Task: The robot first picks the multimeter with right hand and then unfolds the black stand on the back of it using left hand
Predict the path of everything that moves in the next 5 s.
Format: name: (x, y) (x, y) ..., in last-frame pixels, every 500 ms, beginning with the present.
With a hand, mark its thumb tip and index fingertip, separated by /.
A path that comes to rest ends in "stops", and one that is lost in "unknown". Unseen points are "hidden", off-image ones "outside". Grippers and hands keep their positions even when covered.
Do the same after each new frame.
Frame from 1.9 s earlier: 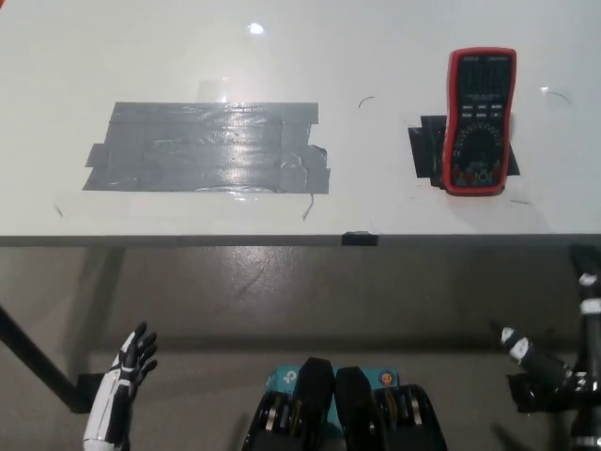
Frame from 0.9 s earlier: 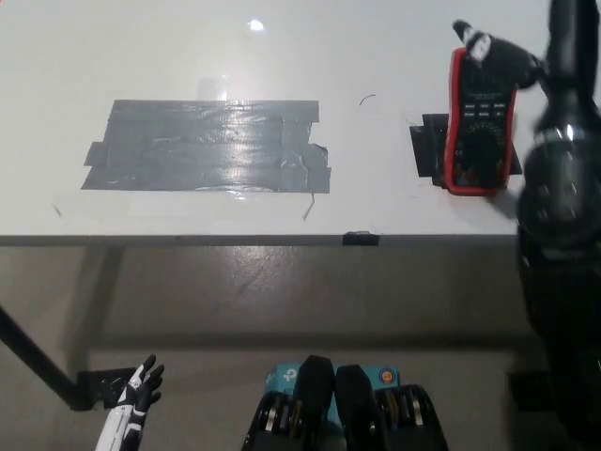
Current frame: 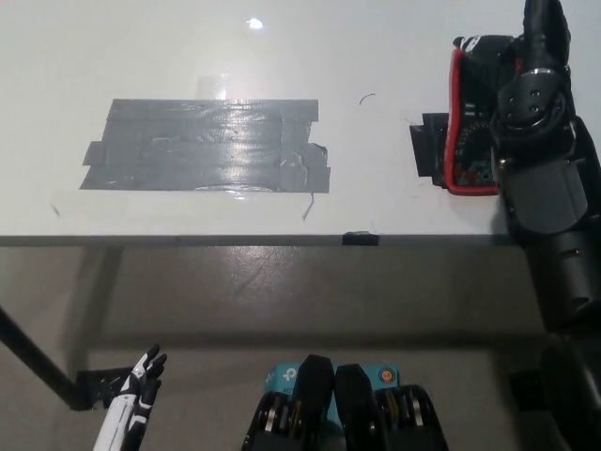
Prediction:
red multimeter with black stand: (479, 122) (479, 122) (479, 122) (479, 121) (478, 120) (481, 118) (478, 96) (480, 33) (479, 104) (469, 150) (460, 148)
left robot hand: (159, 381)/(158, 347) (159, 380)/(159, 345) (160, 377)/(159, 343) (160, 370)/(161, 335) (161, 365)/(161, 328) (160, 354)/(161, 319) (159, 350)/(159, 315) (159, 343)/(160, 309) (153, 310)/(158, 249) (189, 231)/(193, 137) (239, 166)/(248, 40)
right robot hand: (455, 42)/(531, 0) (431, 74)/(503, 5) (434, 79)/(500, 8) (438, 84)/(508, 25) (438, 85)/(505, 35) (449, 73)/(516, 43) (472, 44)/(533, 37) (520, 8)/(569, 7) (528, 62)/(553, 77) (524, 104)/(527, 116) (529, 97)/(512, 103)

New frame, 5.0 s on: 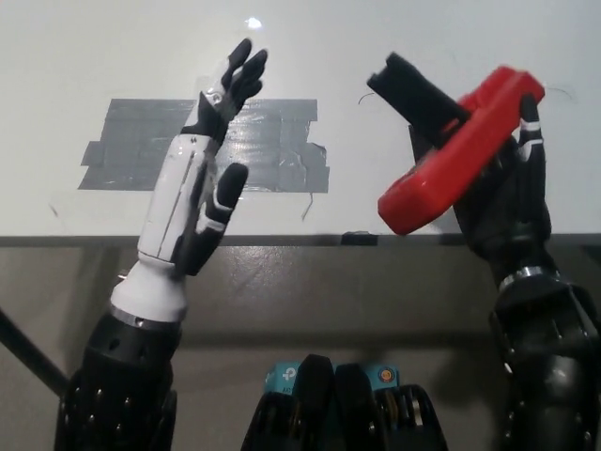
red multimeter with black stand: (460, 148) (477, 133) (484, 177) (481, 199) (485, 206) (489, 207) (506, 215) (517, 222) (523, 223) (526, 214) (533, 187)
left robot hand: (239, 166)/(248, 40) (241, 177)/(282, 0) (278, 254)/(319, 0) (298, 265)/(345, 0) (324, 274)/(359, 3) (336, 324)/(376, 21) (342, 319)/(381, 33) (346, 322)/(384, 40) (344, 358)/(388, 51) (344, 396)/(400, 73) (357, 435)/(432, 130)
right robot hand: (529, 97)/(512, 103) (574, 54)/(484, 8) (580, 92)/(474, 38) (576, 111)/(466, 53) (585, 117)/(468, 54) (588, 117)/(472, 54) (597, 123)/(488, 48) (599, 128)/(499, 43) (599, 127)/(503, 39) (599, 115)/(511, 28) (599, 80)/(542, 8)

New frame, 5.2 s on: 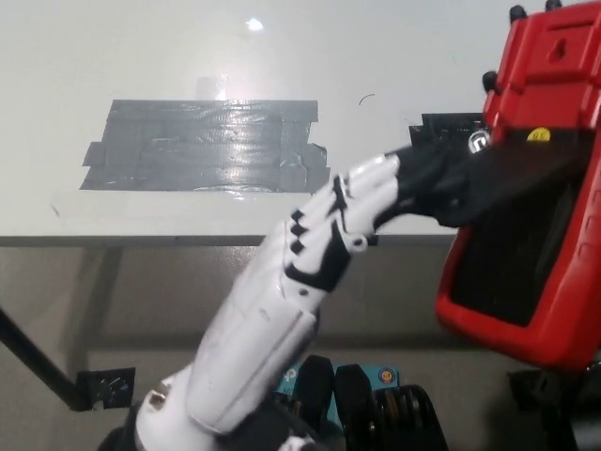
red multimeter with black stand: (536, 177) (556, 120) (573, 92) (555, 71) (527, 92) (483, 128) (462, 125) (444, 144) (432, 173) stops
left robot hand: (362, 449)/(445, 153) (408, 449)/(436, 190) (399, 449)/(429, 225) (368, 440)/(345, 195) (337, 439)/(307, 236) (324, 440)/(294, 256) (324, 448)/(299, 266) (319, 449)/(300, 268) (317, 447)/(294, 261) (314, 443)/(292, 252) (314, 441)/(289, 253)
right robot hand: (599, 66)/(554, 0) (599, 5)/(582, 0) (599, 0)/(599, 0) (599, 4)/(599, 1) (573, 30)/(588, 15) (467, 76)/(524, 55) (421, 88)/(471, 43) (395, 119)/(432, 63) (377, 162)/(404, 104) (375, 167)/(401, 102) (385, 138)/(423, 68)

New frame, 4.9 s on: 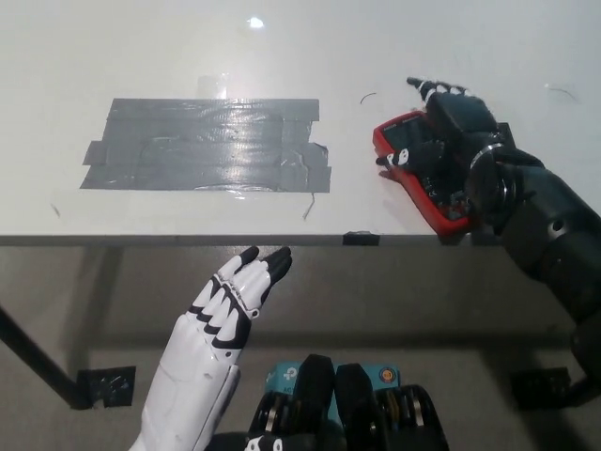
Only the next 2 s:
left robot hand: (314, 443)/(289, 254) (318, 437)/(287, 251) (307, 395)/(279, 229) (286, 338)/(262, 205) (246, 335)/(229, 233)
right robot hand: (377, 161)/(408, 80) (415, 46)/(479, 23) (419, 32)/(507, 0) (417, 124)/(503, 24) (433, 266)/(522, 137)

